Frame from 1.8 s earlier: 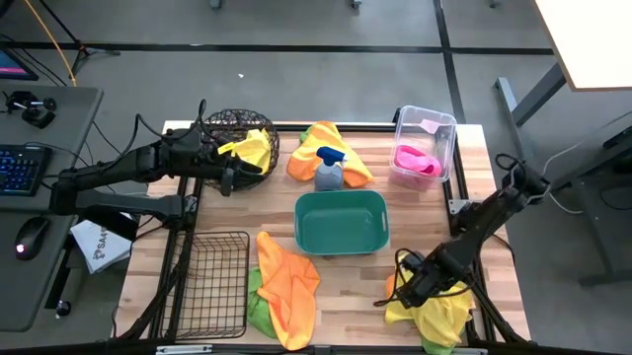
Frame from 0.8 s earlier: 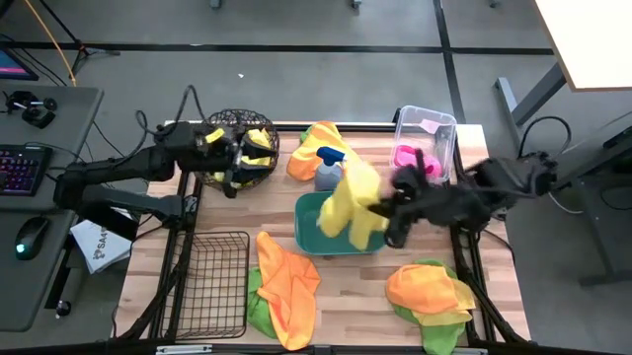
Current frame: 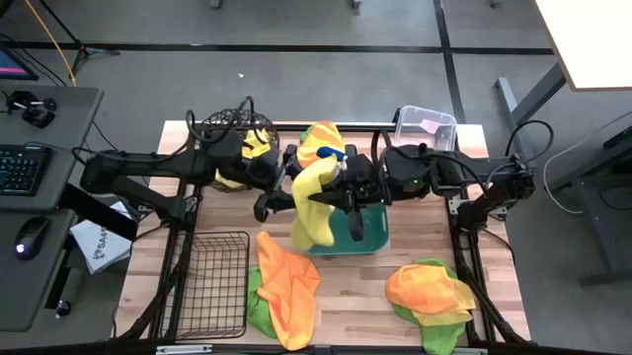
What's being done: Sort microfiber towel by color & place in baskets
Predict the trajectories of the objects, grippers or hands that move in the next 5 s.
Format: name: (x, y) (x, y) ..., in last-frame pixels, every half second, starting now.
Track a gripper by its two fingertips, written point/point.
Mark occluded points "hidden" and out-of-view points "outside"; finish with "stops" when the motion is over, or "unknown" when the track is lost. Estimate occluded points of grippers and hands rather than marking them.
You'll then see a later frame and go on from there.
yellow towel: (313, 202) (302, 205) (296, 192) (274, 179) (252, 165) (234, 153) stops
orange towel: (288, 290) (288, 290) (288, 290) (288, 290) (288, 290) (288, 290) (288, 290) (288, 290) (288, 290) (289, 292) (278, 252)
robot's left gripper: (320, 185)/(311, 205) (318, 199)/(302, 216) (309, 189)/(308, 190) (256, 104)/(256, 104) (241, 124)/(241, 124) (230, 136)/(241, 142) (240, 129)/(252, 133) (267, 230)/(267, 248) (275, 254)/(277, 272) (279, 264)/(279, 267) (273, 236)/(273, 236)
robot's right gripper: (310, 194)/(310, 194) (300, 186)/(300, 186) (301, 189)/(302, 177) (336, 166)/(342, 142) (359, 164)/(366, 143) (371, 162)/(380, 142) (375, 167)/(384, 146) (382, 172)/(391, 152) (383, 173)/(392, 152) (385, 174)/(394, 153) (383, 169)/(393, 149)

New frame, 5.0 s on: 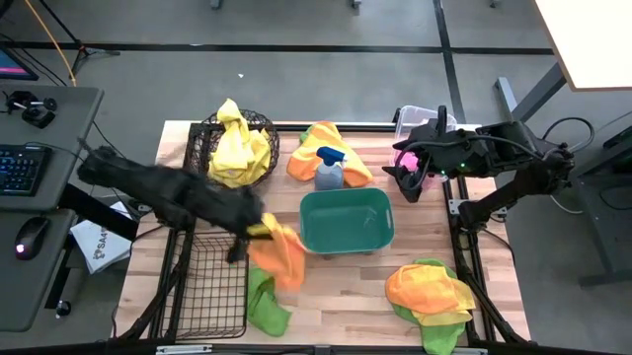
orange towel: (278, 252) (235, 264) (207, 269) (212, 276) (219, 282) stops
robot's left gripper: (273, 236)/(273, 236) (207, 251)/(207, 251) (162, 263)/(162, 263) (219, 278)/(219, 278) (209, 294)/(209, 294) (220, 284)/(222, 292) (251, 226)/(251, 237) (276, 157)/(279, 165) (276, 135)/(279, 141) (274, 135)/(277, 142) (275, 140)/(277, 148)
robot's right gripper: (383, 169)/(393, 149) (380, 160)/(393, 144) (373, 166)/(386, 148) (375, 169)/(386, 148) (382, 173)/(393, 152) (382, 174)/(392, 154) (376, 151)/(393, 140) (357, 126)/(368, 122) (352, 160)/(361, 152) (349, 169)/(356, 157) (349, 172)/(356, 162)

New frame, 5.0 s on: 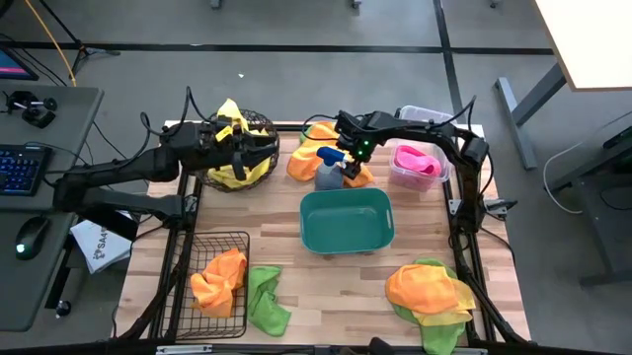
orange towel: (327, 158) (334, 155) (370, 115) (353, 165) (336, 214) (319, 263) (302, 245) (266, 249) (199, 286) (204, 289) (209, 292)
robot's left gripper: (275, 140)/(277, 148) (258, 128)/(260, 139) (270, 132)/(274, 147) (305, 167)/(302, 191) (342, 223)/(333, 250) (344, 238)/(333, 263) (335, 246)/(327, 261) (282, 217)/(282, 217) (225, 269)/(225, 269) (219, 264)/(219, 264) (214, 278)/(219, 283)
robot's right gripper: (349, 172)/(356, 162) (361, 152)/(361, 152) (364, 107)/(364, 107) (352, 196)/(352, 196) (354, 233)/(354, 233) (336, 245)/(336, 245) (330, 238)/(330, 238) (330, 231)/(326, 210) (337, 218)/(337, 195) (339, 214)/(341, 191) (341, 214)/(342, 192)

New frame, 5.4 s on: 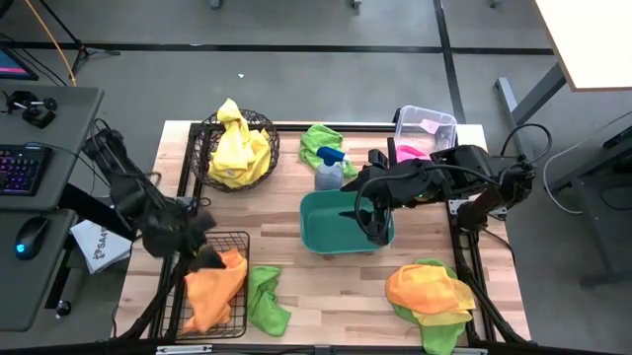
orange towel: (427, 289) (427, 289) (427, 289) (429, 289) (430, 290) (372, 284) (300, 276) (239, 271) (222, 276) (212, 274) (211, 272)
robot's left gripper: (221, 261)/(225, 267) (247, 201)/(247, 211) (283, 183)/(282, 194) (294, 184)/(294, 193) (297, 168)/(296, 178) (296, 164)/(294, 176) (256, 153)/(248, 167) (256, 149)/(248, 162) stops
robot's right gripper: (341, 214)/(343, 192) (345, 183)/(355, 165) (389, 256)/(398, 242) (415, 298)/(426, 287) (422, 288)/(423, 287) (400, 242)/(400, 241) (310, 237)/(310, 237) (244, 256)/(244, 256) (215, 265)/(215, 265) (227, 273)/(226, 256) (271, 259)/(265, 237)

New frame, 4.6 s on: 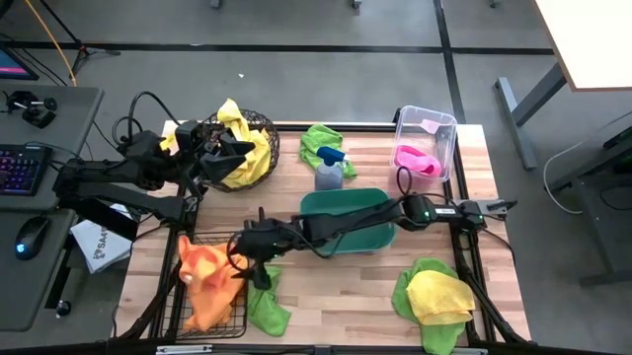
yellow towel: (438, 299) (438, 299) (438, 299) (438, 299) (438, 299) (437, 297) (374, 251) (322, 210) (276, 173) (248, 154) (247, 158)
robot's left gripper: (255, 147)/(246, 157) (255, 146)/(247, 157) (259, 153)/(252, 165) (259, 149)/(253, 162) (259, 146)/(254, 158) (259, 146)/(254, 158) (255, 142)/(249, 154) (244, 137)/(234, 150) (232, 129)/(222, 144) (258, 123)/(254, 135) (257, 119)/(253, 130)
robot's right gripper: (232, 276)/(229, 255) (285, 255)/(280, 234) (361, 265)/(358, 245) (418, 306)/(425, 291) (414, 313)/(423, 297) (421, 298)/(423, 296) (390, 255)/(390, 255) (296, 170)/(296, 170) (272, 131)/(272, 131) (258, 132)/(258, 132) (258, 143)/(258, 141)

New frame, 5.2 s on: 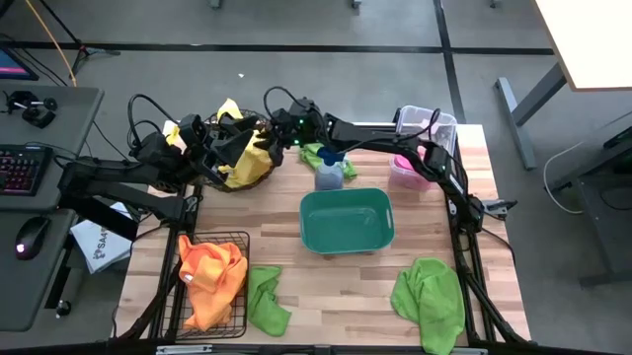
green towel: (266, 303) (266, 303) (266, 303) (266, 303) (266, 303) (266, 303) (266, 304) (300, 284) (351, 228) (350, 227) (347, 226)
robot's left gripper: (257, 119)/(253, 130) (259, 121)/(255, 133) (287, 139)/(289, 150) (308, 220)/(308, 230) (269, 264)/(270, 278) (258, 261)/(262, 275) (256, 275)/(257, 277) (301, 263)/(301, 263) (359, 194)/(359, 194) (355, 197)/(355, 197) (346, 220)/(346, 220)
robot's right gripper: (254, 143)/(257, 136) (256, 121)/(260, 105) (317, 123)/(318, 109) (357, 186)/(358, 168) (374, 248)/(383, 228) (381, 274)/(388, 251) (385, 280)/(391, 256) (384, 274)/(391, 250) (385, 258)/(394, 235) stops

